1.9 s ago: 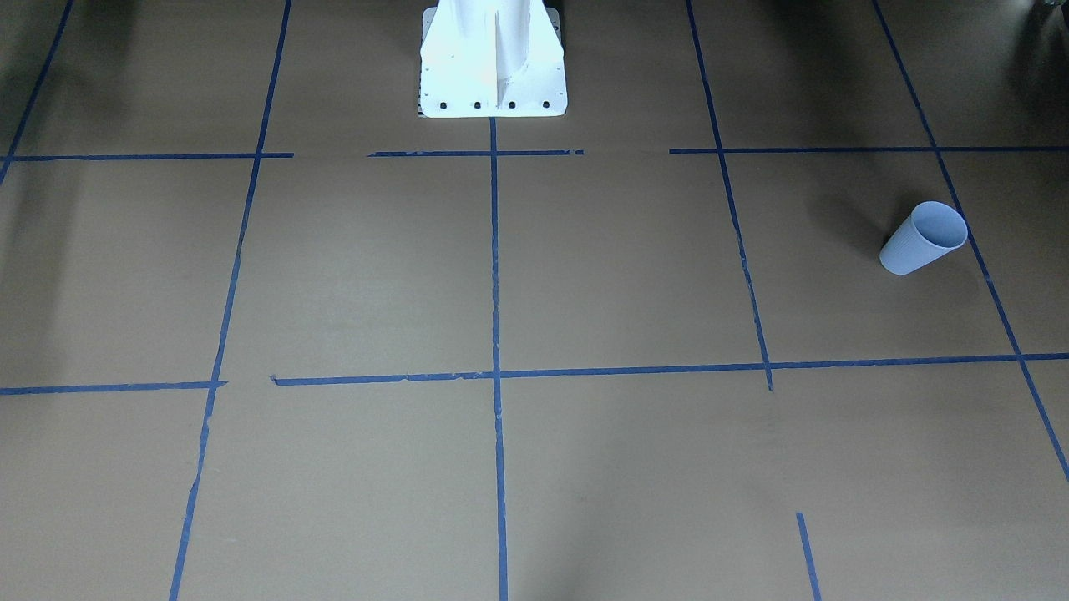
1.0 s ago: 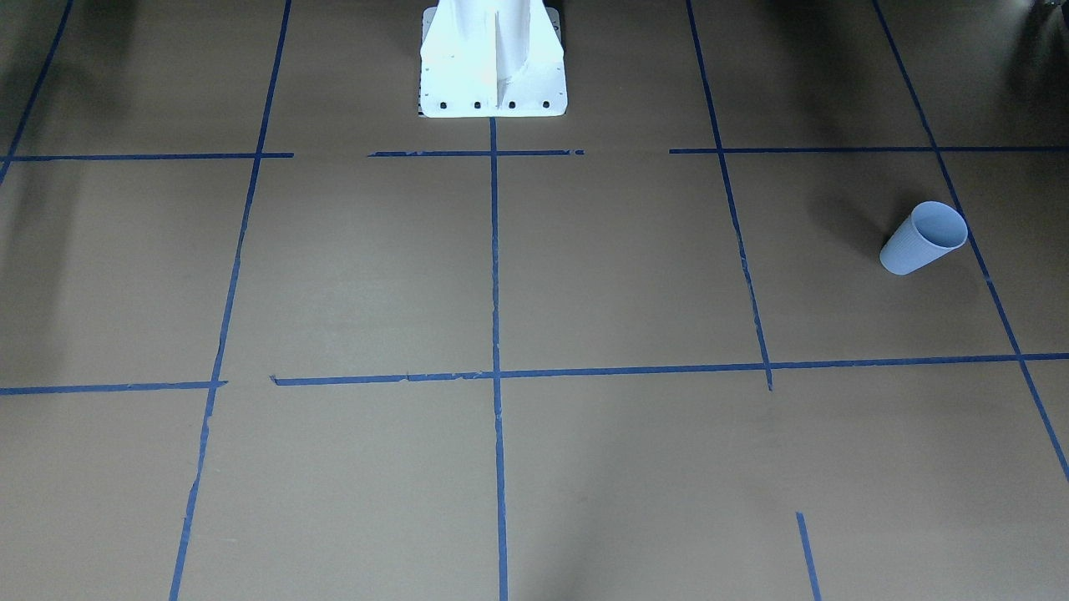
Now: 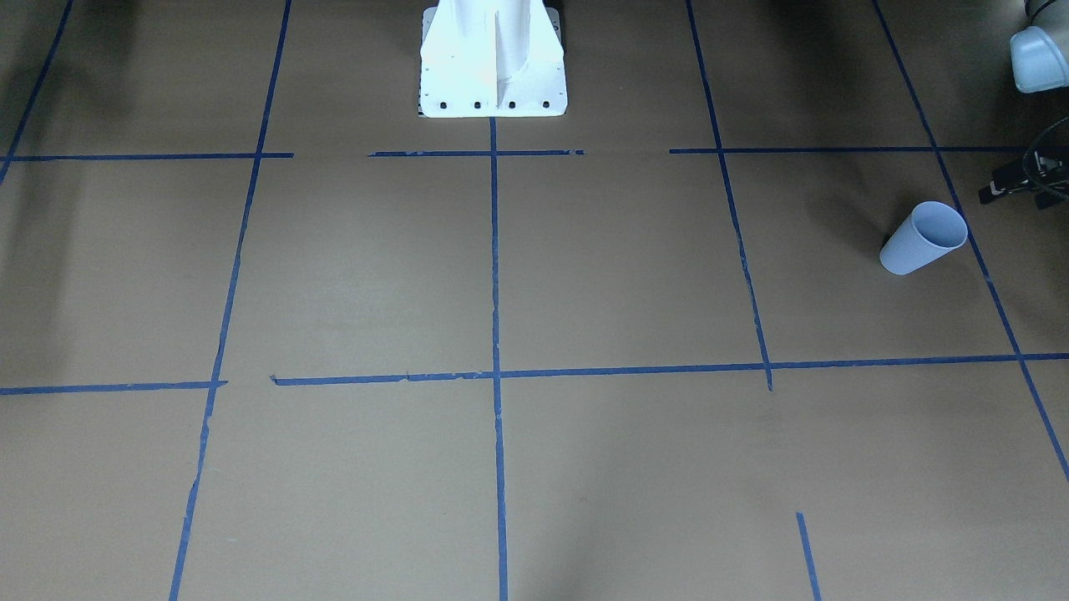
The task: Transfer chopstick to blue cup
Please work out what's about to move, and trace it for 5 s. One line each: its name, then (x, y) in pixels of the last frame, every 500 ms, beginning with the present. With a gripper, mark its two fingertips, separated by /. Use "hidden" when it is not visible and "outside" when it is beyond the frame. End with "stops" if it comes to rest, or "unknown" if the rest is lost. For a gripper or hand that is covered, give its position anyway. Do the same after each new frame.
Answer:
blue cup: (922, 237) (922, 237) (922, 237) (853, 239) (715, 243) (576, 247) (499, 252) (498, 260) stops
robot's left gripper: (1032, 204)/(980, 199) (1006, 231)/(956, 229) (975, 237)/(934, 235) (923, 246)/(920, 245) (767, 244)/(765, 244) (568, 238)/(565, 239) (518, 249)/(515, 250) (521, 259)/(516, 259) (542, 248)/(498, 254) (552, 240)/(495, 248) (554, 239)/(498, 247)

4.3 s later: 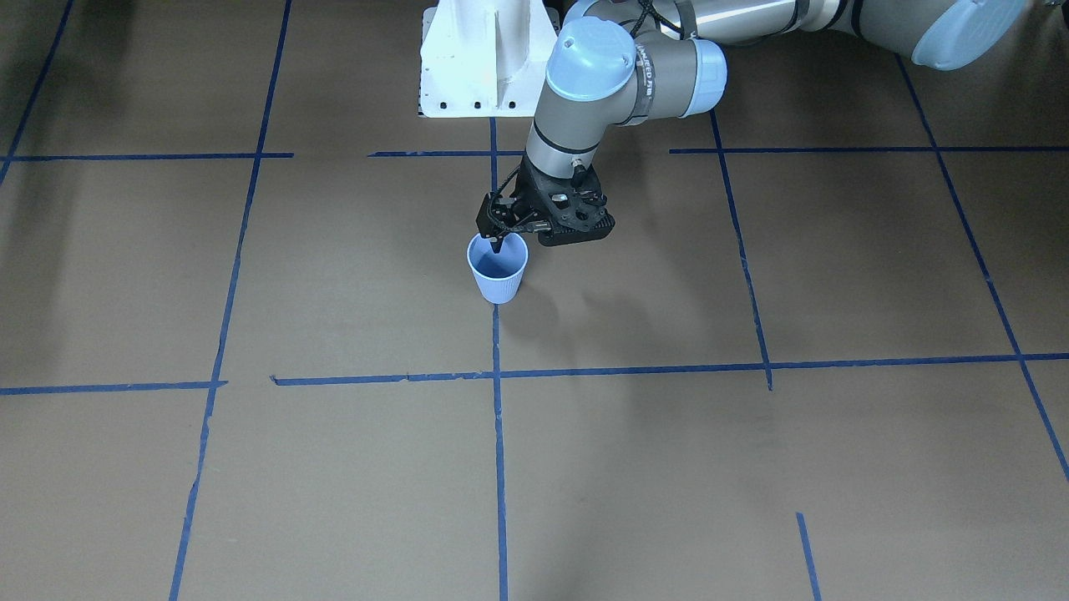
pink chopstick: hidden hidden hidden hidden hidden hidden hidden hidden (90, 182) (259, 196) (414, 209)
robot's left gripper: (552, 240)/(495, 249) (553, 240)/(497, 248) (562, 233)/(506, 241) (615, 211)/(558, 214) (638, 210)/(581, 213) (646, 211)/(590, 216) (646, 212)/(590, 217) (669, 208)/(614, 213) (766, 208)/(710, 216) (822, 209)/(765, 218) (828, 209)/(771, 219)
robot's right gripper: outside outside outside outside outside outside outside outside outside (261, 195)/(253, 199) (432, 201)/(424, 205)

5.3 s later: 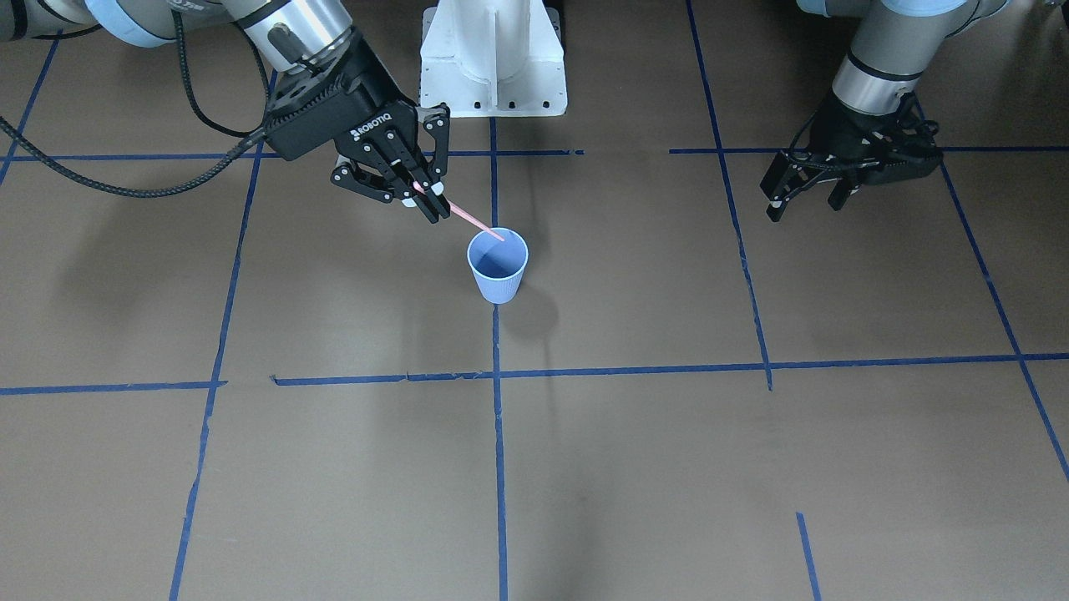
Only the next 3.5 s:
pink chopstick: (458, 212) (465, 233) (472, 254) (478, 270) stops
robot's left gripper: (828, 209)/(771, 219) (827, 208)/(771, 218) (832, 207)/(775, 216) (902, 196)/(838, 196) (1063, 202)/(996, 191) outside outside outside
robot's right gripper: (445, 207)/(438, 211) (459, 219)/(452, 222) (466, 212)/(434, 226) (290, 203)/(217, 237) outside outside outside outside

